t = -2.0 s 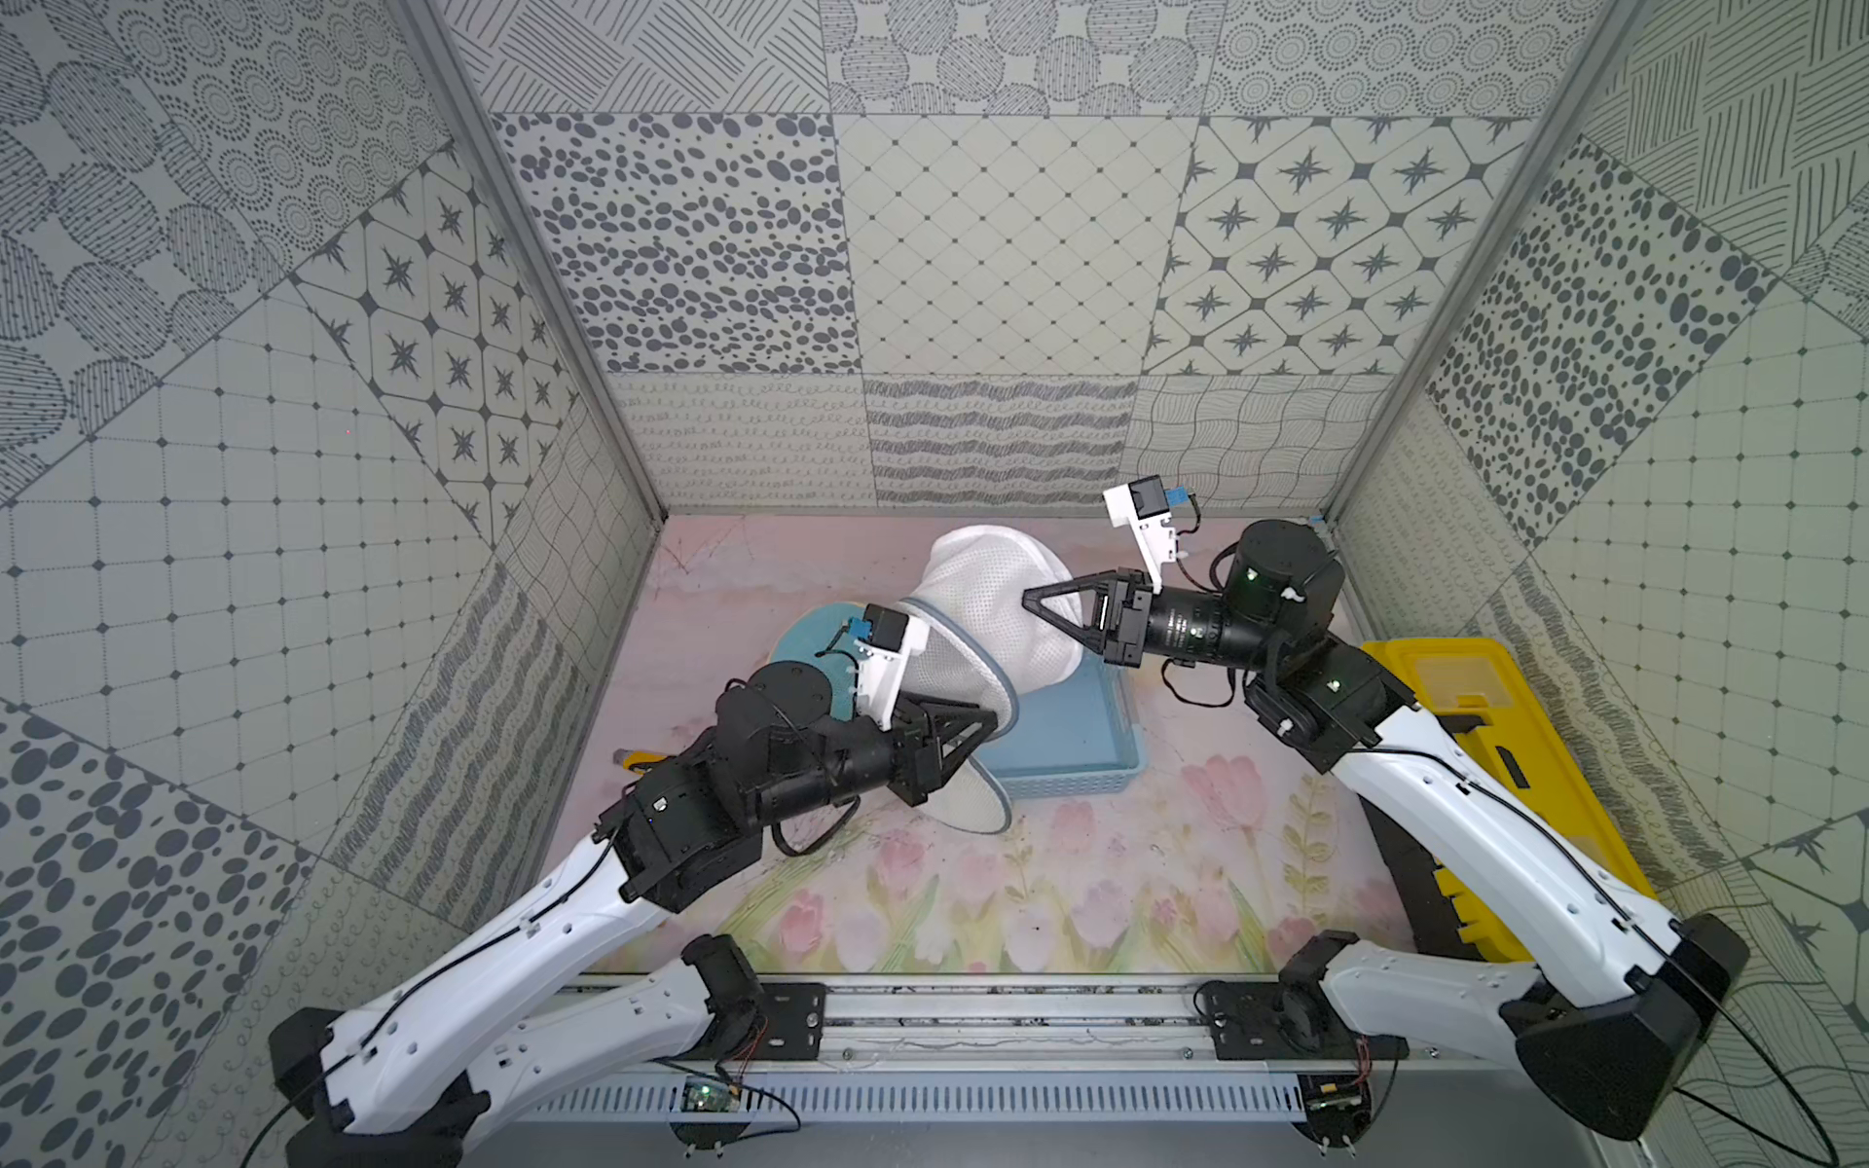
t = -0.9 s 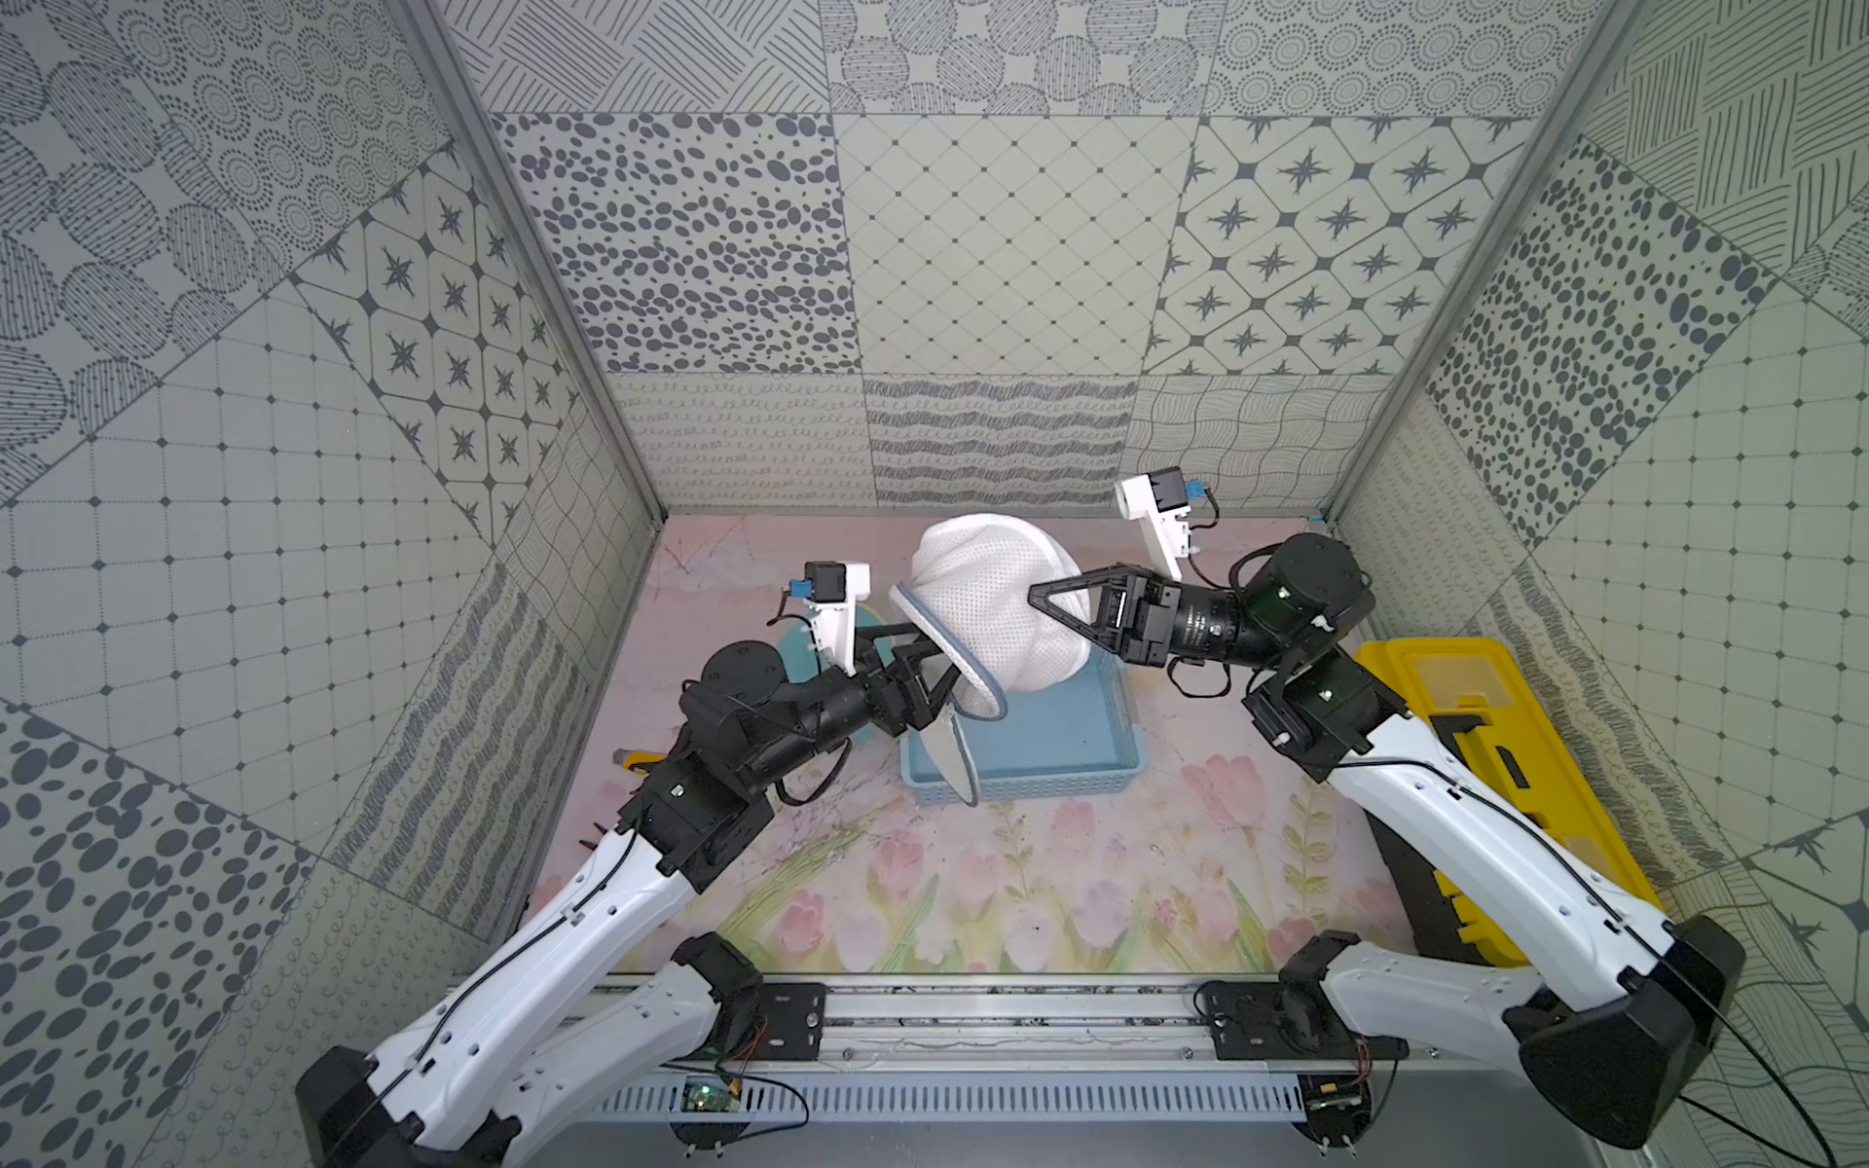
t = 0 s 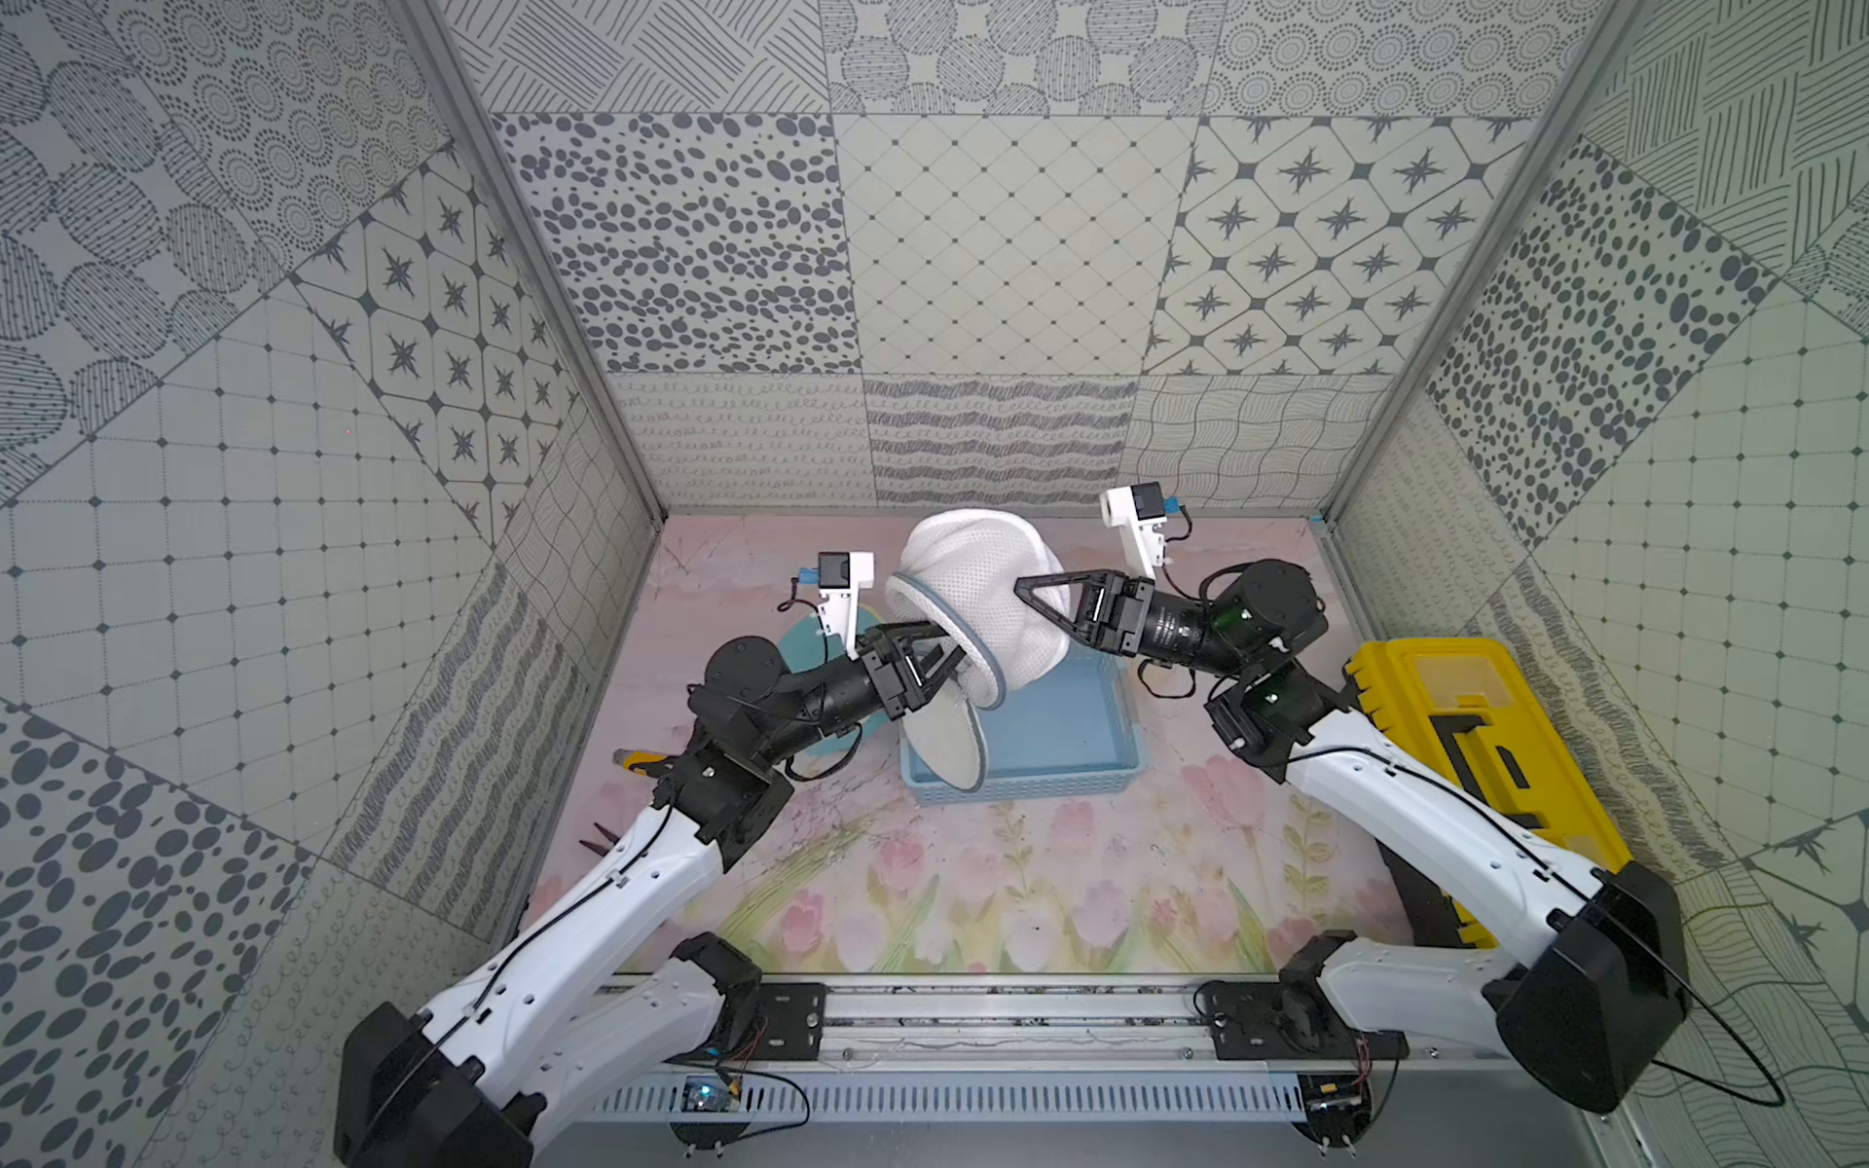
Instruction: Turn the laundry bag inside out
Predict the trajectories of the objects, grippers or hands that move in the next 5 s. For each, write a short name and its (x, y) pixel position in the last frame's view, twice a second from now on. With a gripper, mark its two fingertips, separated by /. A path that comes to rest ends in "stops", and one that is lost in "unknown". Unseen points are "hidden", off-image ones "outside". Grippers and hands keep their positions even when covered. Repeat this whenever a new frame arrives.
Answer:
white mesh laundry bag: (972, 625) (975, 631) (978, 683) (989, 729) (988, 746) (973, 742) (951, 686) (916, 639) (908, 625) (911, 616) (943, 648)
left gripper: (958, 631)/(967, 648) (967, 637)/(967, 645) (967, 689)/(967, 698) (977, 733)/(975, 742) (969, 752)/(966, 761) (941, 745)/(940, 753) (925, 693)/(925, 701) (897, 648)/(902, 656) (889, 635)/(894, 644) (888, 628)/(894, 637) (914, 657)/(917, 666)
right gripper: (1013, 581)/(1013, 590) (1013, 590)/(1013, 599) (1060, 602)/(1060, 613) (1002, 645)/(1004, 655) (999, 673)/(1006, 684) (1031, 667)/(1037, 681) (1011, 653)/(1012, 663) (963, 672)/(963, 683) (946, 670)/(946, 680) (949, 677)/(949, 686) (1016, 648)/(1016, 660)

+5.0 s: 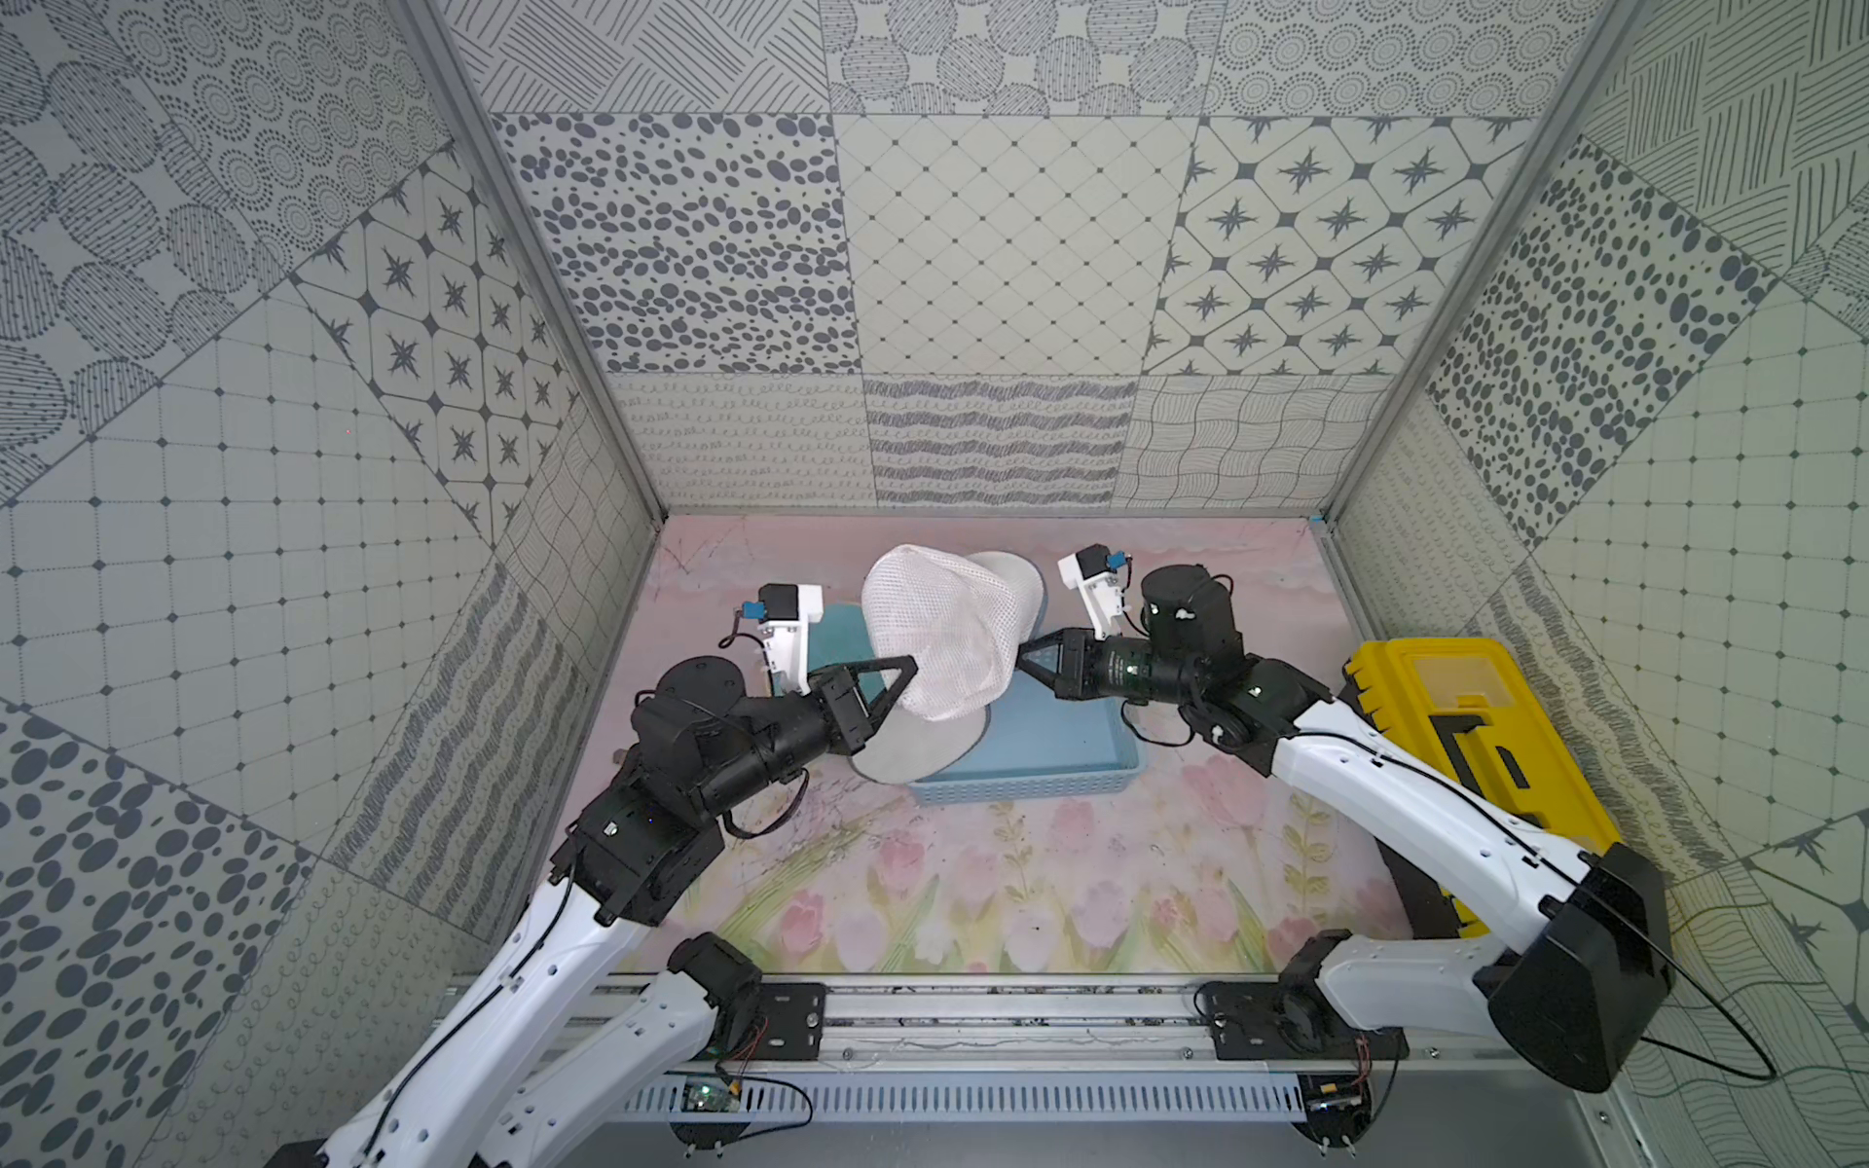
white mesh laundry bag: (943, 648) (946, 642) (963, 630) (943, 639) (917, 610) (952, 583) (972, 562) (970, 549) (961, 551) (955, 552) (946, 566)
left gripper: (914, 657)/(917, 666) (946, 648)/(949, 657) (932, 641)/(934, 652) (923, 639)/(926, 651) (905, 616)/(911, 625) (894, 638)/(900, 647) (901, 666)/(904, 675) (936, 649)/(942, 658) (923, 629)/(951, 654) (908, 616)/(955, 651) (902, 607)/(952, 642)
right gripper: (1016, 648)/(1016, 660) (993, 683)/(996, 701) (1044, 676)/(1047, 686) (1075, 645)/(1063, 669) (955, 663)/(955, 672) (969, 610)/(969, 619) (983, 567)/(983, 579) (994, 550)/(994, 561) (991, 549)/(991, 561) (990, 555)/(990, 566) (981, 564)/(981, 575)

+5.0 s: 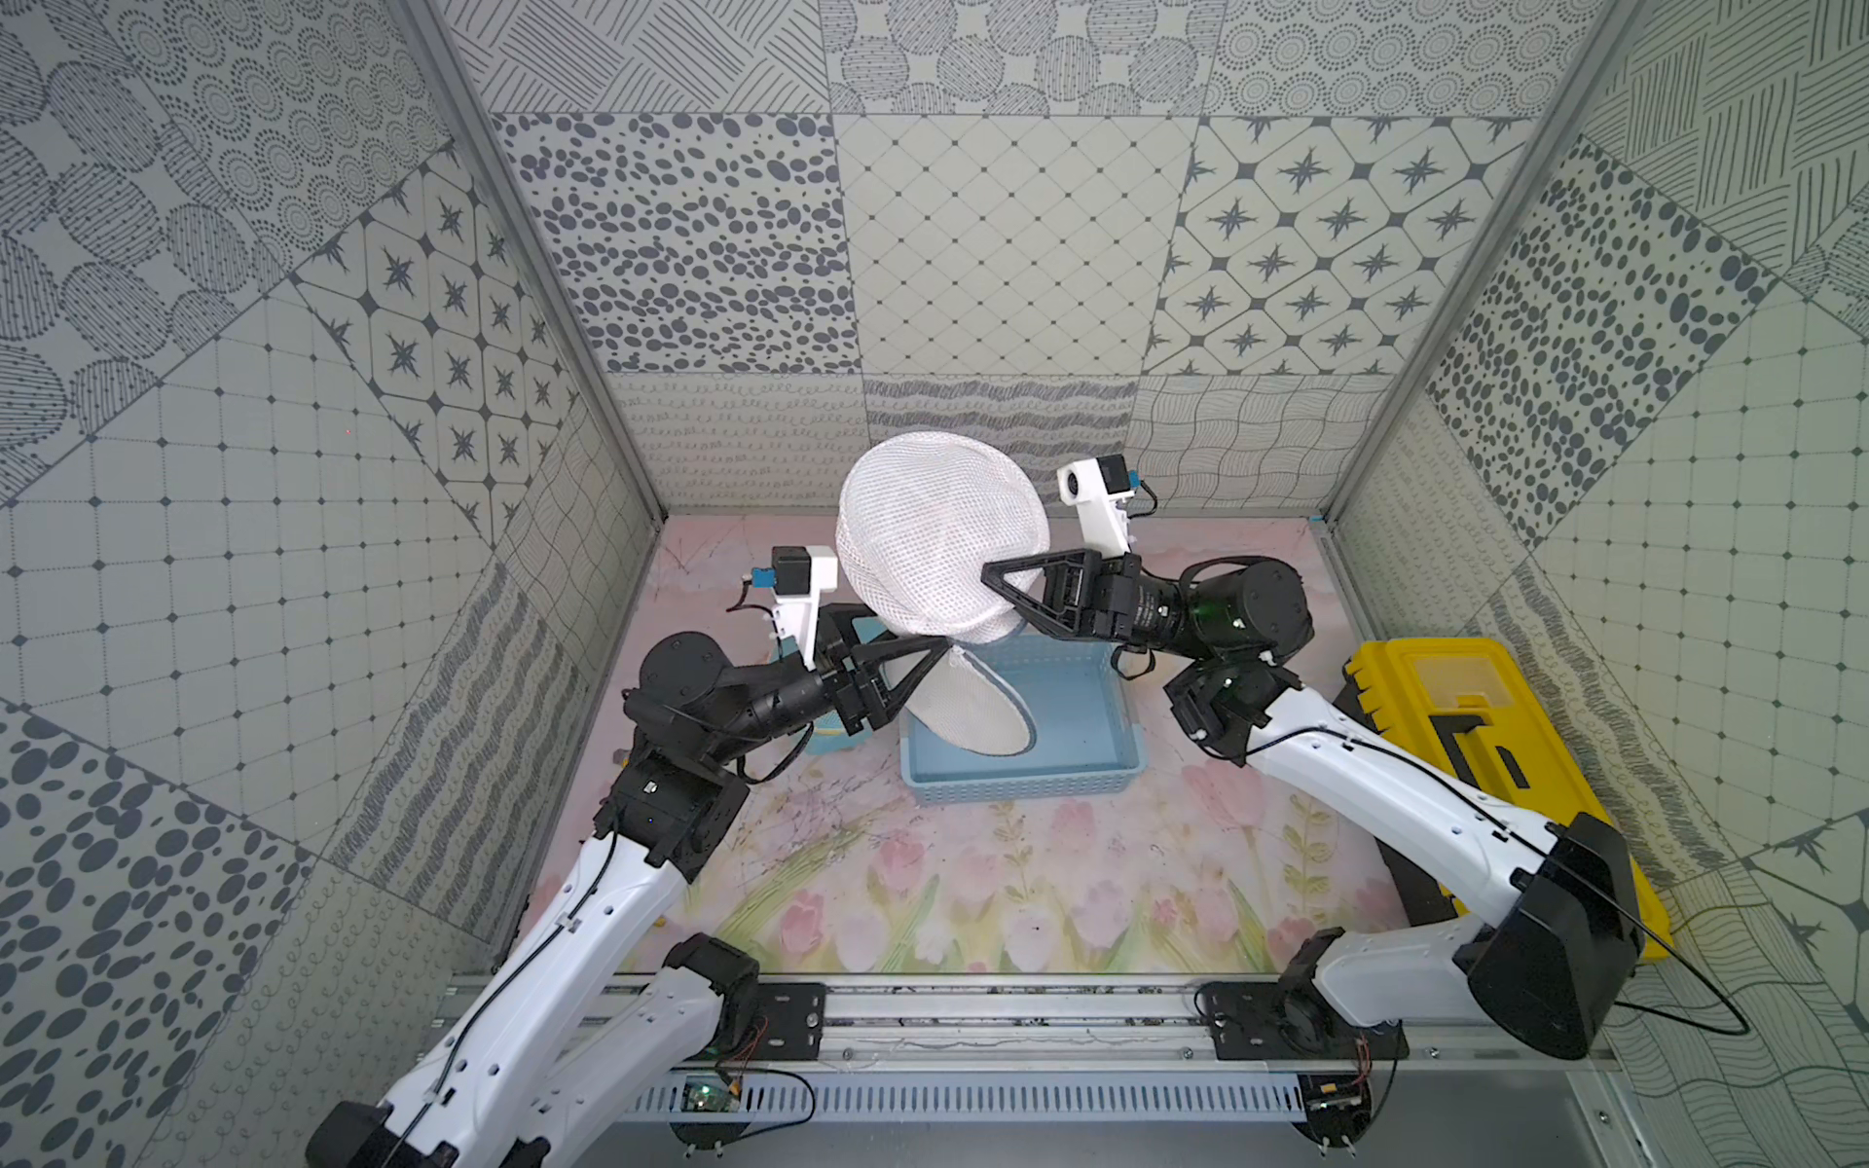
white mesh laundry bag: (946, 566) (943, 599) (927, 707) (915, 753) (907, 757) (900, 759) (897, 762) (902, 759) (921, 754) (936, 763) (943, 795)
left gripper: (902, 607)/(952, 642) (940, 628)/(943, 639) (930, 672)/(931, 681) (922, 692)/(923, 700) (915, 698)/(917, 704) (911, 698)/(914, 707) (914, 698)/(914, 707) (914, 698)/(917, 707) (920, 711)/(921, 719) (910, 762)/(910, 771) (897, 822)/(897, 833)
right gripper: (981, 564)/(981, 575) (978, 566)/(978, 578) (1026, 637)/(1026, 647) (1012, 681)/(1013, 690) (956, 706)/(958, 717) (920, 724)/(923, 736) (926, 721)/(929, 730) (940, 712)/(943, 724) (979, 725)/(982, 735) (1004, 754)/(1008, 764) (998, 795)/(1004, 805)

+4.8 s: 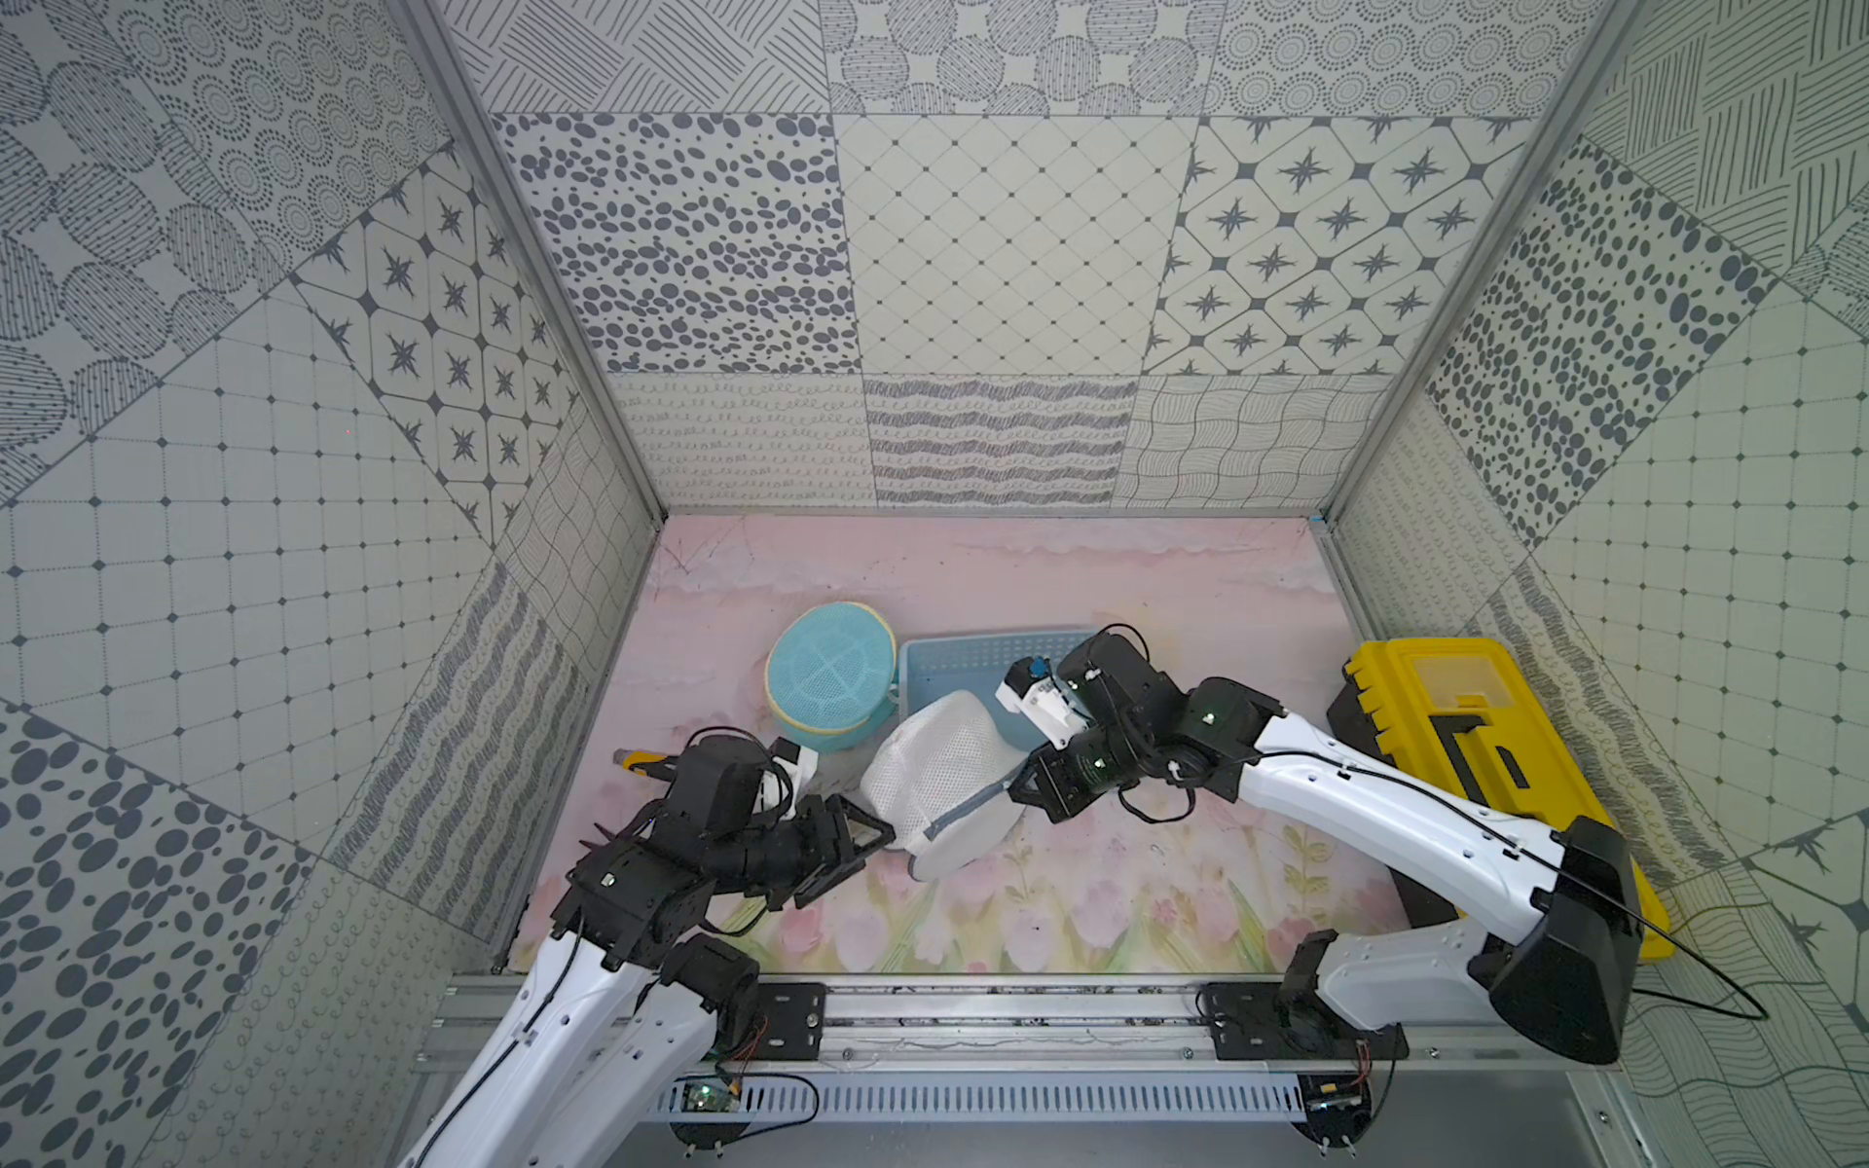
white mesh laundry bag: (943, 783) (943, 815) (1002, 879) (984, 865) (987, 875) (978, 869) (980, 873) (979, 893) stops
left gripper: (891, 826)/(891, 838) (905, 815)/(905, 826) (972, 850)/(970, 858) (968, 842)/(964, 851) (964, 837)/(958, 849) (957, 834)/(951, 846) (956, 841)/(950, 853) (992, 837)/(986, 849) stops
right gripper: (1008, 785)/(1013, 797) (984, 809)/(990, 818) (978, 821)/(981, 829) (978, 820)/(982, 829) (990, 811)/(996, 820) (1022, 808)/(1027, 818) (1040, 813)/(1045, 825) (1033, 816)/(1039, 828) (1026, 818)/(1031, 829) (1028, 818)/(1034, 829) (1042, 819)/(1048, 831)

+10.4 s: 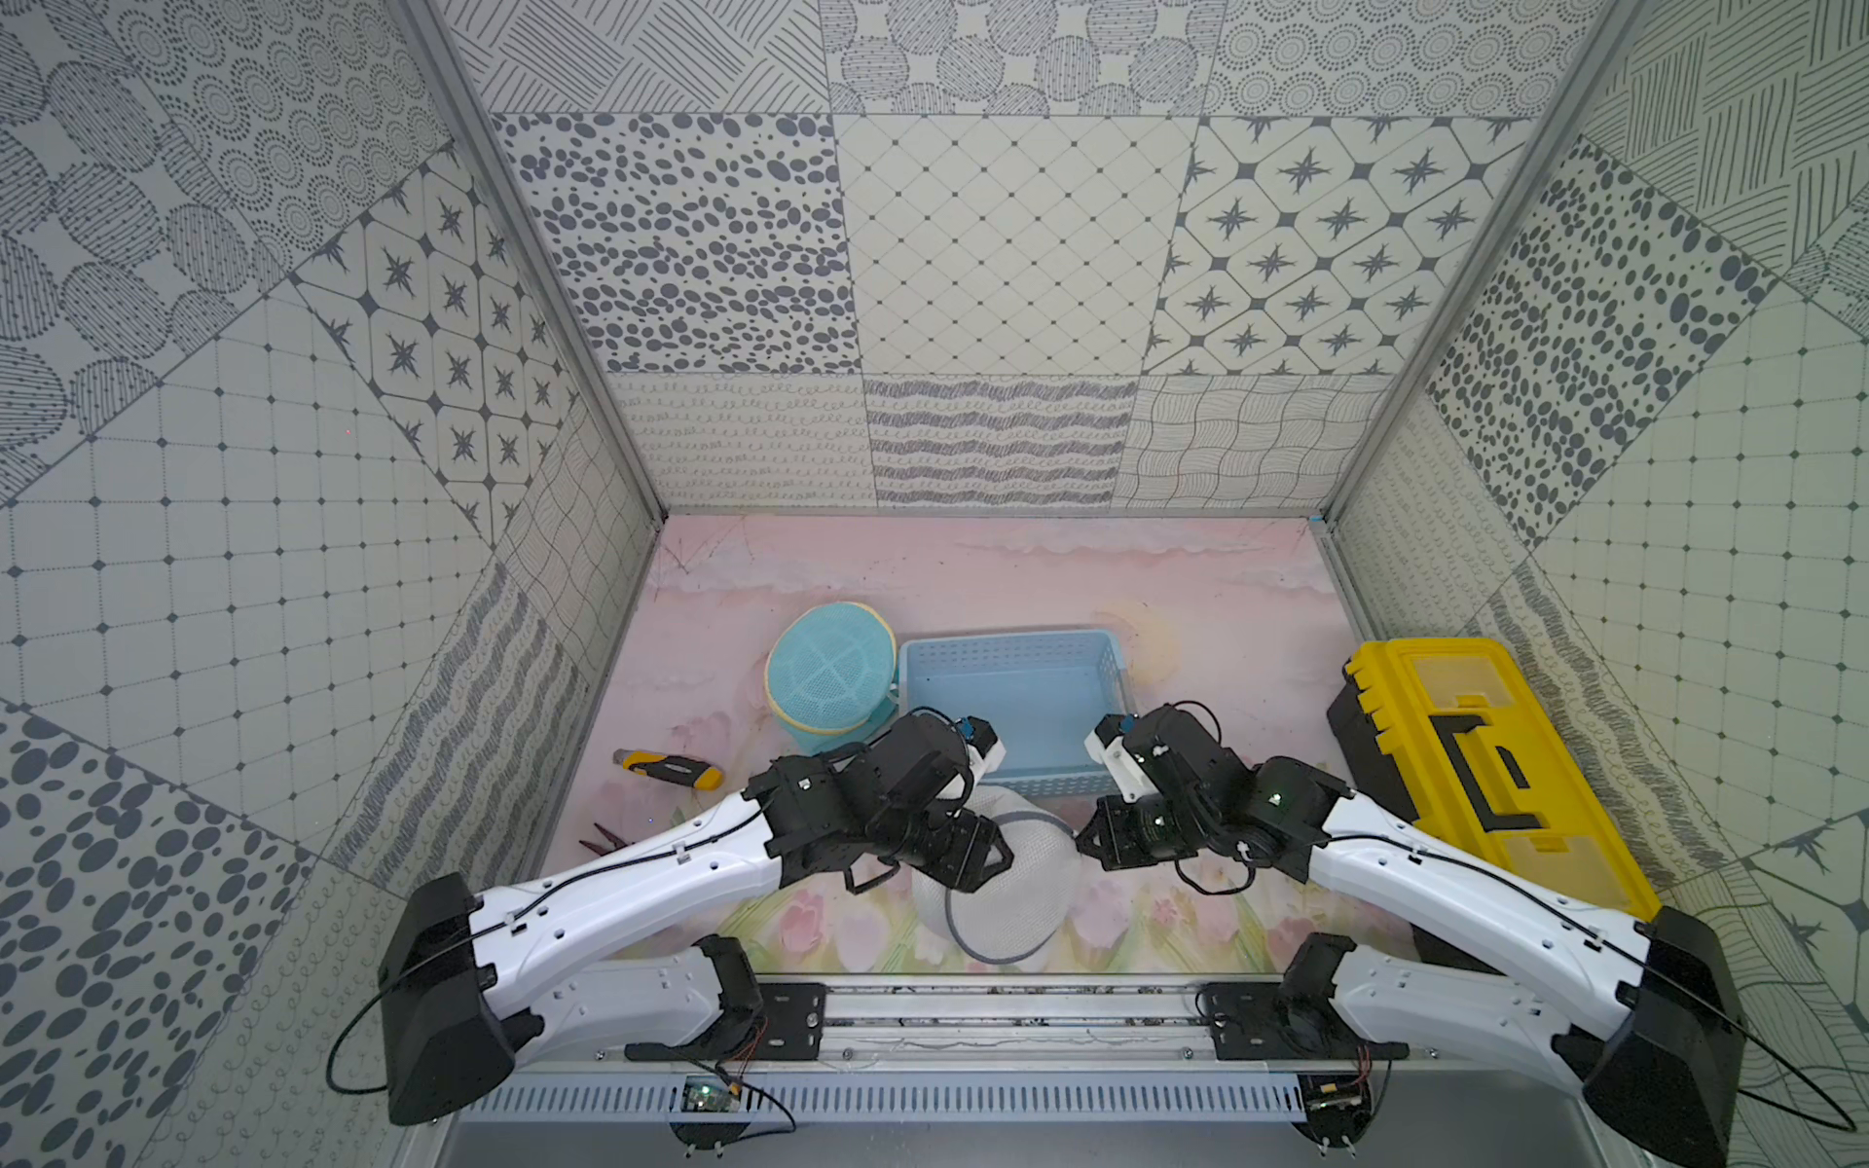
white mesh laundry bag: (999, 876) (990, 879) (987, 885) (1002, 902) (993, 900) (988, 896) (1002, 920) (1005, 920) (1029, 900) (1032, 873) (1034, 867)
left gripper: (1013, 856)/(1005, 867) (1019, 832)/(1013, 844) (1063, 818)/(1054, 832) (1043, 829)/(1034, 841) (1027, 833)/(1019, 844) (1005, 827)/(999, 836) (1020, 841)/(1014, 850) (1025, 844)/(1019, 853) (993, 844)/(988, 855) stops
right gripper: (1075, 841)/(1080, 850) (1063, 838)/(1069, 850) (1060, 838)/(1066, 850) (1054, 829)/(1060, 841) (1054, 835)/(1059, 843) (1043, 834)/(1046, 843) (1045, 845)/(1047, 854) (1040, 864)/(1043, 873) (1064, 867)/(1069, 878) (1069, 849)/(1072, 860) (1069, 823)/(1069, 838)

